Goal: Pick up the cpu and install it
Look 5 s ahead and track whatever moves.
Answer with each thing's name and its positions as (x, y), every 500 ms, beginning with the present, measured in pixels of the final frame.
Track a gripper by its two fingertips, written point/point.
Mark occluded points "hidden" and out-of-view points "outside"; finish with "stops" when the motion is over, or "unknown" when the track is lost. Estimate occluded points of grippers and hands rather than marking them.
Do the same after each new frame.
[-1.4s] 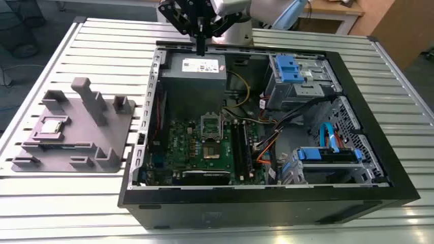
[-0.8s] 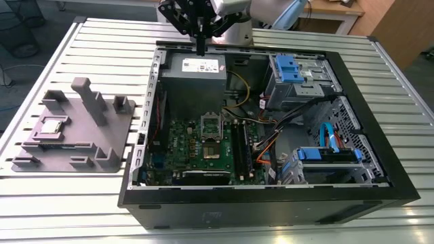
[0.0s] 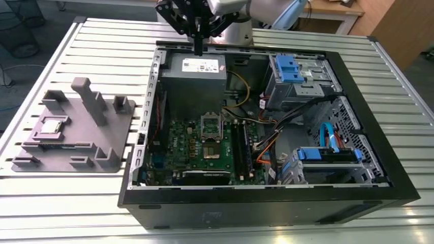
gripper: (199, 56)/(199, 56) (196, 56)/(196, 56) (191, 56)/(191, 56) (188, 56)/(188, 56) (188, 56)/(187, 56) (187, 56)/(187, 56) (186, 56)/(186, 56) (182, 56)/(182, 56) (178, 56)/(178, 56) (175, 56)/(175, 56) (172, 56)/(172, 56)

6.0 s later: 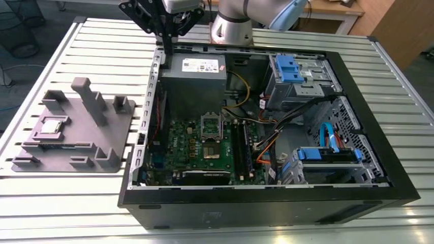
gripper: (170, 56)/(170, 56) (170, 56)/(170, 56) (170, 56)/(169, 56) (167, 56)/(166, 56) (162, 56)/(162, 56) (156, 56)/(156, 56) (150, 56)/(150, 56) (144, 56)/(143, 56) (137, 55)/(136, 55) (130, 56)/(130, 56) (123, 56)/(122, 56)

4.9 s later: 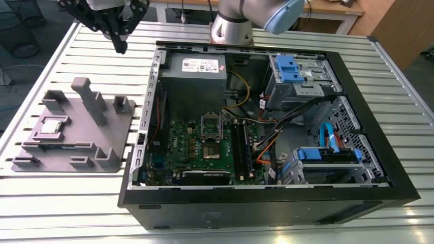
gripper: (124, 56)/(124, 56) (121, 56)/(121, 56) (120, 56)/(120, 56) (119, 56)/(119, 56) (119, 56)/(118, 56) (117, 56)/(117, 56) (115, 56)/(114, 56) stops

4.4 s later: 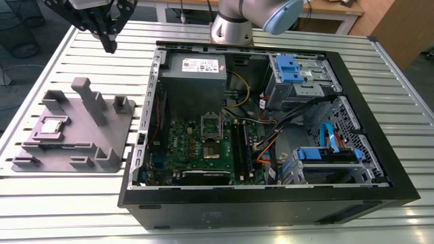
gripper: (113, 56)/(112, 56) (112, 56)/(111, 56) (111, 56)/(111, 56) (110, 56)/(110, 56) (109, 56)/(109, 56) (108, 56)/(108, 56) (107, 56)/(106, 55) (106, 55)/(105, 55) (104, 55)/(104, 55) stops

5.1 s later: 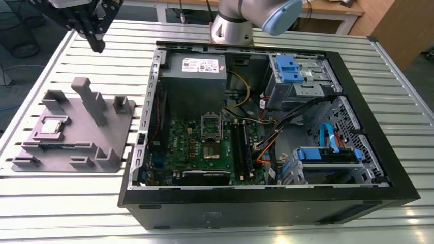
gripper: (101, 55)/(100, 55) (96, 55)/(96, 55) (91, 56)/(90, 56) (85, 56)/(84, 56) (79, 56)/(79, 56) (74, 56)/(74, 56) (70, 57)/(70, 57) stops

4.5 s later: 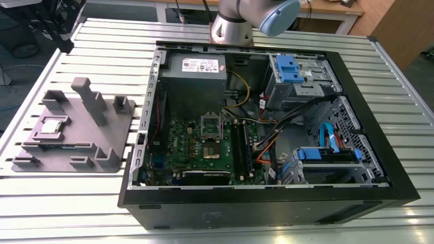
gripper: (69, 57)/(68, 57) (68, 57)/(67, 57) (65, 57)/(64, 57) (61, 57)/(61, 57) (58, 57)/(58, 57) (56, 57)/(55, 57) (53, 57)/(52, 57) (50, 58)/(50, 58) stops

